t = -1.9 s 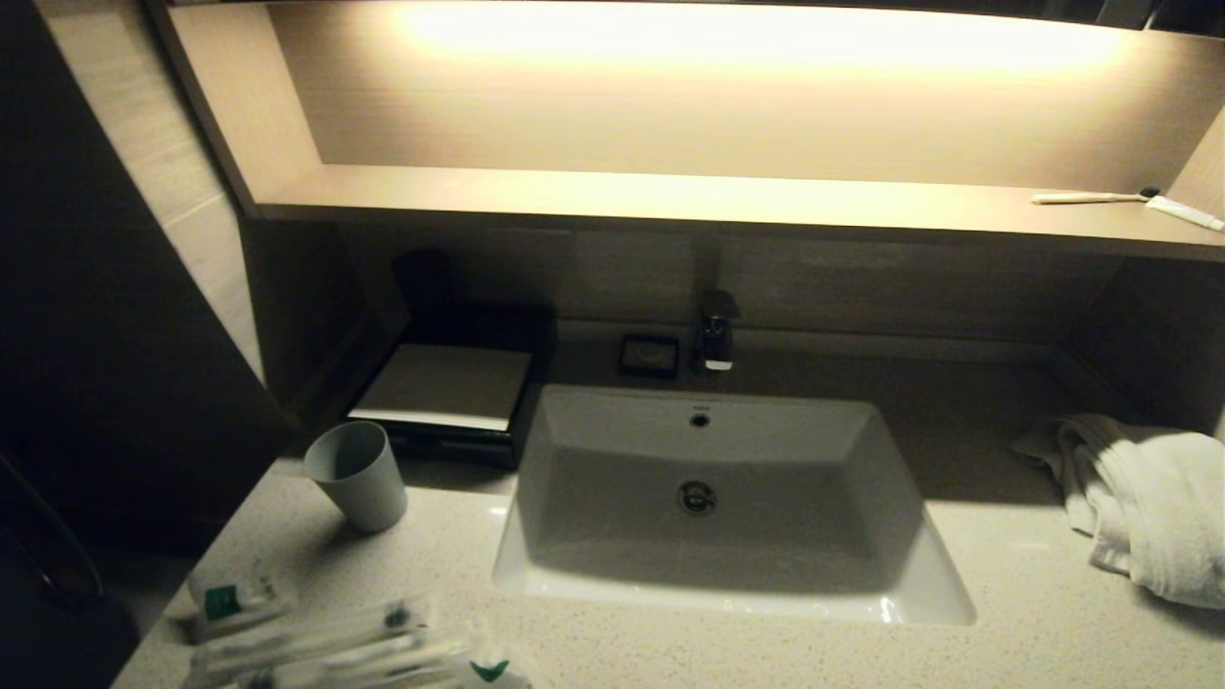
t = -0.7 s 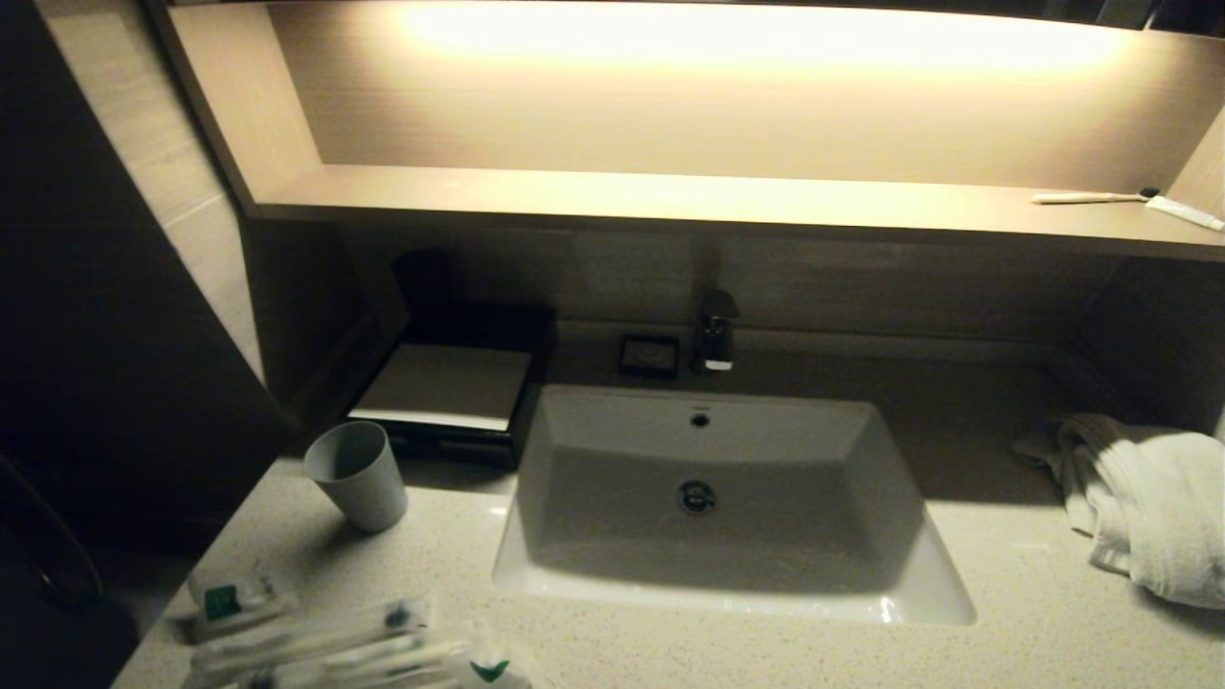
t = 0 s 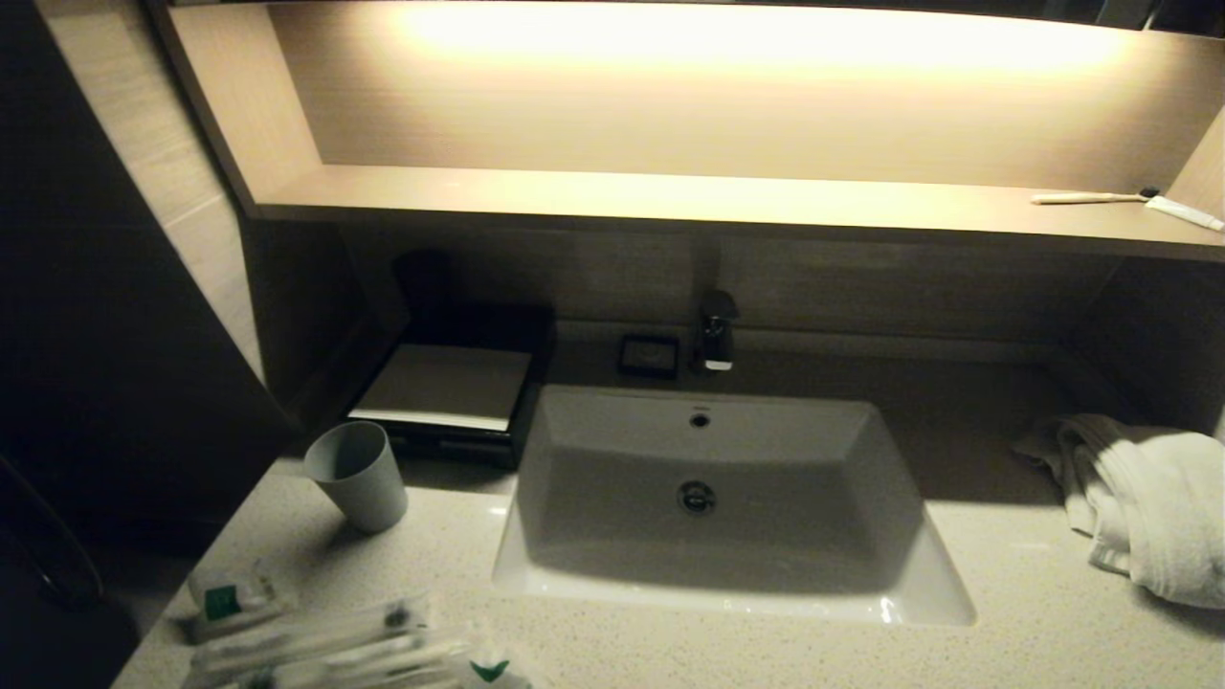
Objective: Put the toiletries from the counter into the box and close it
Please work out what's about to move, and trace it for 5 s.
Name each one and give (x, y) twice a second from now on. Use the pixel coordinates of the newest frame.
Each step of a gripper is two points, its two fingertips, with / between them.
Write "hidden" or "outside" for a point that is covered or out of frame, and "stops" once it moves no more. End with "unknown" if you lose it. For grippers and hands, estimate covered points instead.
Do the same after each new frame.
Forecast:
robot's left gripper: outside outside outside outside outside outside (11, 466)/(16, 467) (103, 458)/(106, 458) (167, 479)/(170, 479) (229, 541)/(232, 542) (298, 552)/(300, 552)

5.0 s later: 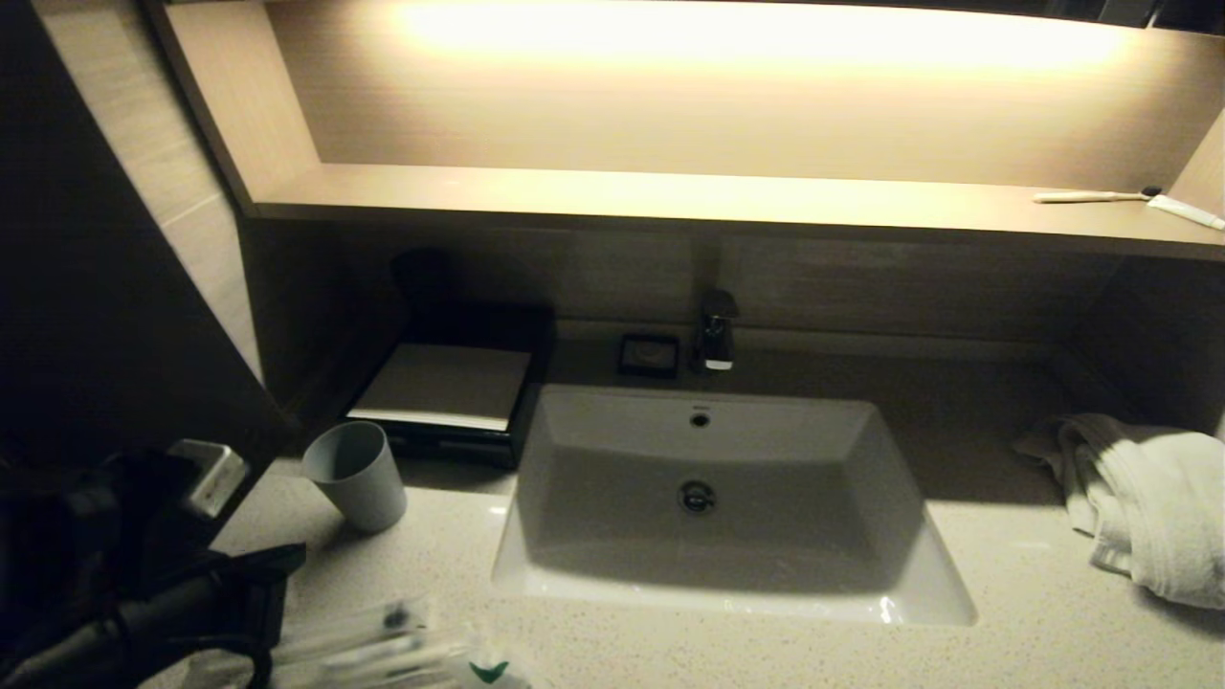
robot's left gripper: (298, 552)/(300, 552) (322, 556)/(324, 556) (320, 558)/(334, 561) (308, 536)/(374, 547) (304, 525)/(388, 537) (307, 525)/(397, 538) (322, 506)/(411, 515) (329, 501)/(417, 508) stops

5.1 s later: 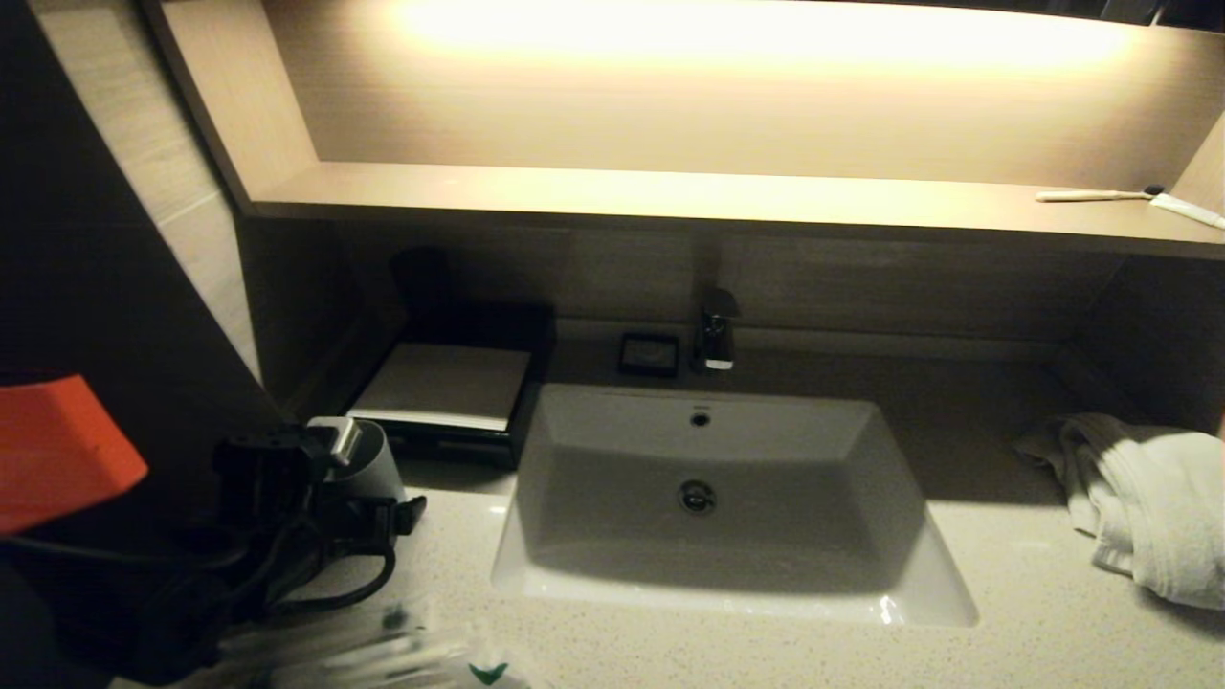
light grey-blue cup: (358, 475) (361, 471) (362, 471) (360, 463) (348, 451) (329, 422) (341, 368) (378, 343) (413, 339) (435, 335) (453, 330)
robot's left gripper: (335, 501)/(422, 505) (339, 495)/(424, 498) (340, 497)/(424, 500) (355, 492)/(406, 493) (340, 481)/(392, 482) (313, 461)/(371, 462) (320, 405)/(378, 406) (365, 382)/(421, 387) (396, 383)/(449, 389) (428, 376)/(477, 381) (448, 361)/(494, 365)

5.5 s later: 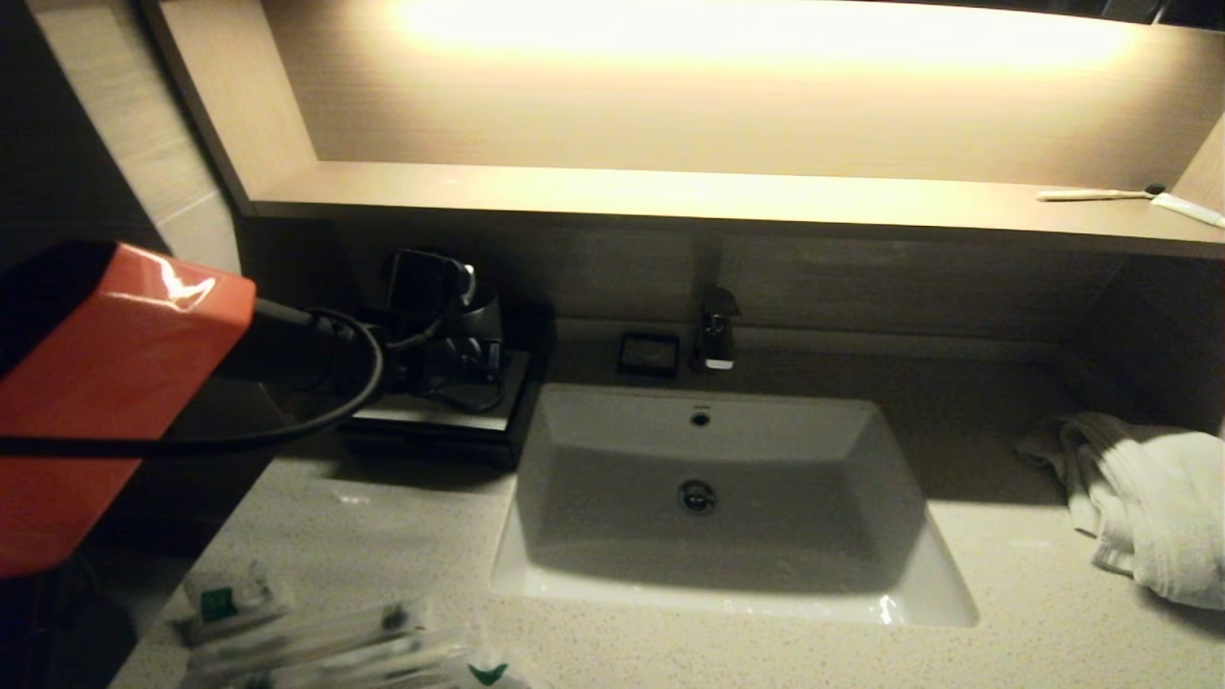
light grey-blue cup: (471, 323) (478, 316) (485, 306) (489, 302) (493, 299) stops
robot's left gripper: (461, 357)/(505, 360) (467, 347)/(510, 350) (475, 330)/(517, 333) (484, 328)/(526, 330) (483, 324)/(524, 326) stops

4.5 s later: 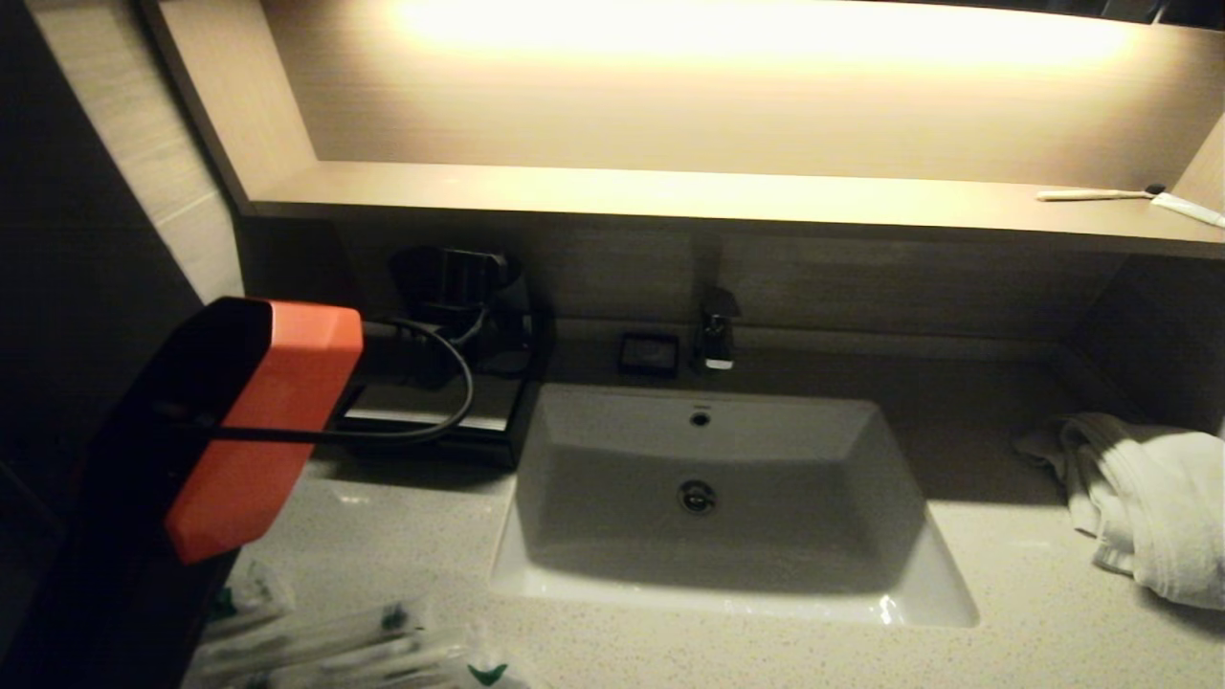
robot's left gripper: (493, 321)/(533, 322) (492, 322)/(532, 323) (482, 317)/(538, 319) (472, 305)/(537, 306) (460, 316)/(526, 318) (496, 324)/(501, 324) (509, 329)/(511, 330) (513, 323)/(515, 323) (513, 325)/(514, 325) (485, 345)/(487, 346) (427, 367)/(429, 367)

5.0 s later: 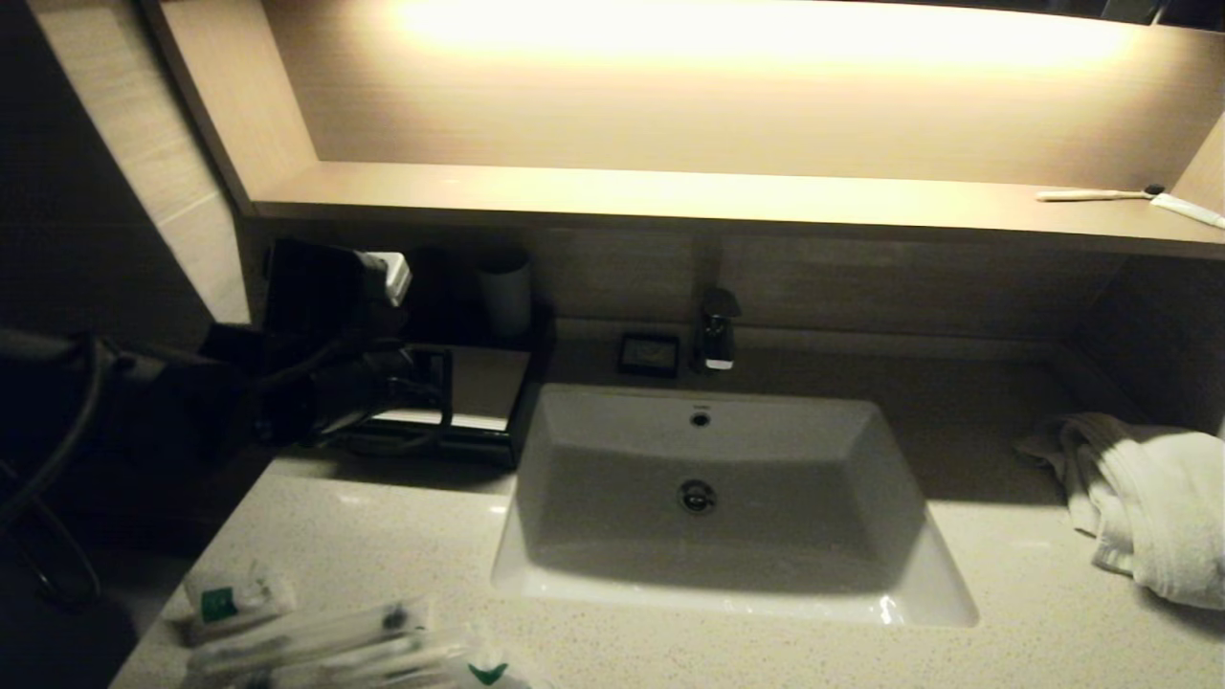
robot's left gripper: (427, 367)/(429, 367) (362, 417)/(365, 417) (376, 429)/(379, 429) (386, 438)/(388, 438) (399, 457)/(401, 457) (402, 466)/(404, 466) (405, 463)/(407, 463) (409, 460)/(411, 460) (410, 457)/(412, 457) (417, 455)/(418, 455) (418, 451)/(420, 451)

